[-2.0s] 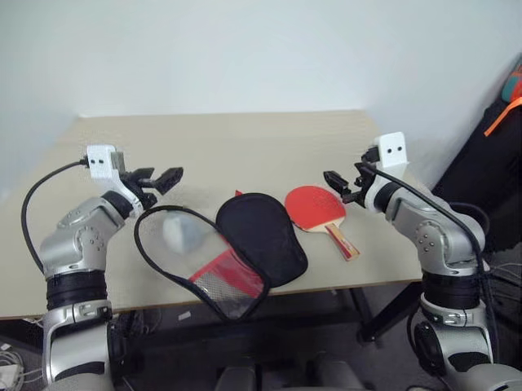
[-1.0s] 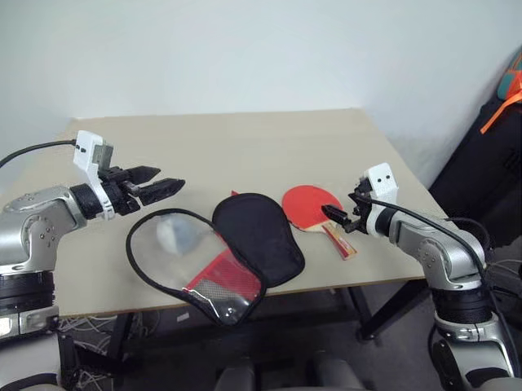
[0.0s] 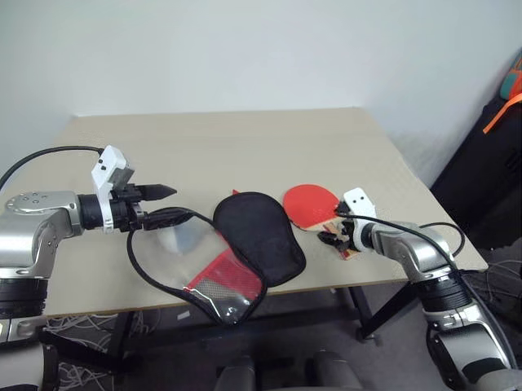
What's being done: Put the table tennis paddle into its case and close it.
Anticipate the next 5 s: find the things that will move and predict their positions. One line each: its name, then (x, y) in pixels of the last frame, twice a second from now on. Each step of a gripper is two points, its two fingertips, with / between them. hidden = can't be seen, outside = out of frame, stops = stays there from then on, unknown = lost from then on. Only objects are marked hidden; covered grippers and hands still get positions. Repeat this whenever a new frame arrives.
red table tennis paddle: (317, 214) (319, 204) (278, 190) (260, 217) (259, 225) (259, 226) (259, 226) (262, 226) stops
red and black paddle case: (220, 252) (220, 252) (220, 252) (220, 252) (222, 250) (222, 250) (222, 250) (225, 248) (263, 228) (265, 234) (266, 235)
left gripper: (194, 214)/(177, 191) (194, 215)/(177, 192) (195, 210)/(176, 189) (196, 210)/(176, 189) (196, 209)/(177, 188) (179, 199)/(158, 181) (123, 219)/(113, 217) (173, 254)/(166, 251) (237, 202)/(231, 199) (248, 244)/(240, 240) (260, 267)/(253, 263)
right gripper: (318, 235)/(336, 215) (325, 226)/(333, 216) (289, 220)/(295, 211) (273, 244)/(280, 235) (272, 249)/(279, 240) (292, 215)/(314, 203) (330, 200)/(354, 182) (324, 200)/(346, 181) (327, 200)/(350, 181) (324, 204)/(347, 185) (318, 208)/(341, 189)

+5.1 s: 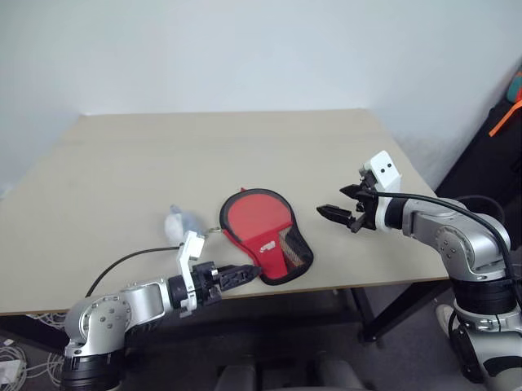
red table tennis paddle: (265, 226) (265, 226) (266, 226) (268, 226) (268, 226) (268, 226) (268, 226) (268, 226) (267, 231) (266, 254) (263, 265)
red and black paddle case: (266, 235) (266, 235) (267, 235) (269, 235) (269, 235) (269, 235) (269, 235) (269, 235) (268, 240) (267, 264) (263, 276)
left gripper: (263, 270)/(256, 266) (264, 271)/(259, 267) (275, 258)/(269, 255) (281, 255)/(275, 251) (282, 254)/(277, 250) (284, 253)/(279, 249) (284, 249)/(279, 245) (276, 258)/(271, 254) (269, 272)/(264, 268) (262, 305)/(258, 299) (255, 321)/(251, 315)
right gripper: (316, 209)/(339, 190) (311, 210)/(334, 192) (306, 210)/(330, 193) (302, 210)/(326, 193) (299, 210)/(324, 193) (297, 209)/(322, 192) (297, 208)/(322, 192) (295, 207)/(321, 190) (291, 203)/(317, 187) (289, 204)/(314, 188) (287, 206)/(311, 189)

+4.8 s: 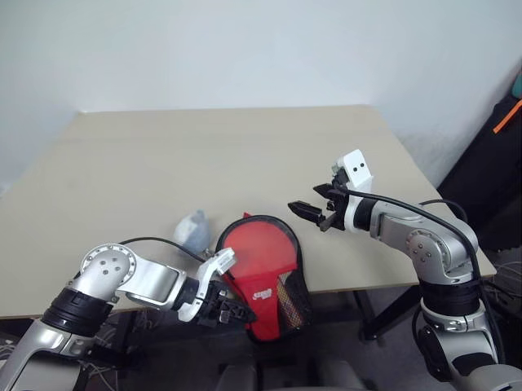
blue and white plush keychain: (193, 234) (193, 234) (192, 234) (190, 235) (192, 233) (193, 236) (193, 239) (196, 241) (199, 243) (199, 242) (198, 236)
left gripper: (257, 319)/(253, 314) (252, 323)/(248, 318) (245, 292)/(237, 287) (204, 188)/(179, 175) (201, 204)/(179, 200) (201, 213)/(184, 216) (200, 222)/(189, 229) (206, 228)/(196, 233) (209, 234)/(201, 238) (202, 233)/(199, 241) (202, 227)/(199, 234)
right gripper: (288, 204)/(312, 188) (285, 208)/(309, 191) (282, 209)/(307, 191) (279, 201)/(286, 197) (262, 218)/(267, 214) (256, 229)/(261, 226) (253, 238)/(257, 235) (255, 238)/(259, 235) (257, 237)/(262, 234) (254, 238)/(258, 234) (242, 241)/(246, 237)

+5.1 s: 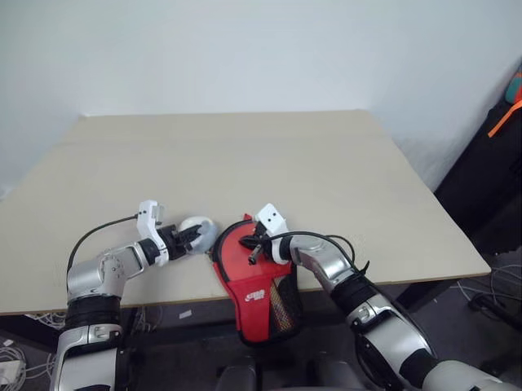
blue and white plush keychain: (197, 235) (197, 211) (219, 195) (250, 190) (260, 202) (261, 211) (263, 221) (264, 227) stops
left gripper: (201, 226)/(199, 233) (201, 201)/(199, 209) (223, 187)/(222, 195) (257, 182)/(254, 189) (267, 196)/(261, 198) (272, 200)/(265, 192) (277, 205)/(269, 187) (268, 206)/(262, 189) (253, 239)/(250, 236) (255, 248)/(253, 244) (255, 248)/(252, 245)
right gripper: (239, 241)/(243, 238) (237, 241)/(241, 238) (238, 242)/(242, 239) (247, 241)/(251, 238) (282, 243)/(286, 239) (288, 242)/(291, 238) (293, 241)/(296, 238) (294, 237)/(300, 230) (281, 226)/(297, 198) (259, 226)/(274, 201) (258, 225)/(268, 211)

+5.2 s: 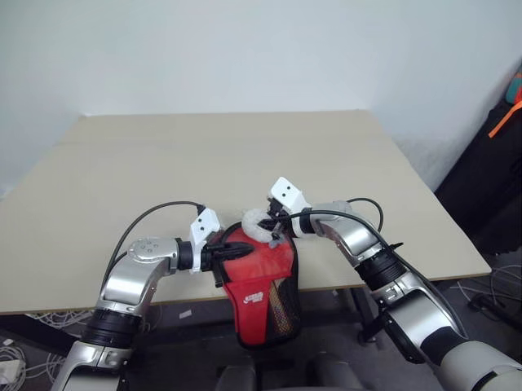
blue and white plush keychain: (262, 226) (262, 218) (262, 215) (268, 208) (283, 203) (310, 215) (330, 247) (339, 282) (343, 304) (346, 292) (347, 248)
left gripper: (254, 248)/(252, 245) (262, 246)/(259, 243) (266, 245)/(264, 242) (268, 246)/(265, 243) (268, 248)/(266, 245) (270, 248)/(267, 245) (272, 249)/(269, 246) stops
right gripper: (258, 224)/(265, 215) (259, 213)/(265, 206) (259, 210)/(266, 203) (266, 204)/(272, 198) (282, 198)/(288, 193) (310, 210)/(317, 203) (332, 244)/(338, 234) (345, 281)/(348, 268) (353, 306)/(354, 292) (354, 293)/(356, 280) (347, 243)/(354, 234)

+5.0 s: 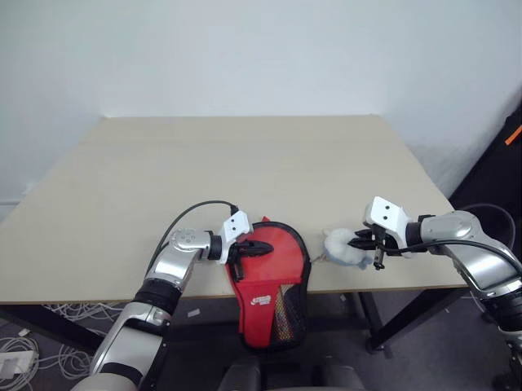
red table tennis paddle: (269, 270) (269, 270) (269, 270) (269, 272) (270, 272) (270, 272) (270, 272) (267, 272) (263, 274) (262, 268) (262, 257)
red and black paddle case: (268, 283) (268, 283) (268, 284) (269, 287) (270, 288) (269, 288) (269, 288) (266, 288) (263, 289) (262, 281) (263, 268)
blue and white plush keychain: (347, 248) (349, 292) (350, 311) (354, 318) (342, 318) (321, 314) (323, 313) (317, 312) stops
left gripper: (274, 249)/(272, 246) (273, 250)/(271, 246) (272, 252)/(270, 248) (271, 254)/(269, 251) (272, 255)/(269, 252) (272, 254)/(269, 250) (273, 250)/(270, 247) (262, 232)/(259, 229) (249, 221)/(246, 218) (248, 229)/(245, 226) (250, 231)/(246, 228)
right gripper: (347, 243)/(354, 234) (358, 293)/(358, 281) (365, 316)/(360, 305) (367, 322)/(362, 315) (370, 326)/(363, 308) (358, 304)/(350, 270) (321, 262)/(327, 234) (294, 246)/(312, 229) (289, 242)/(303, 231) (283, 230)/(292, 224) (277, 217)/(285, 213)

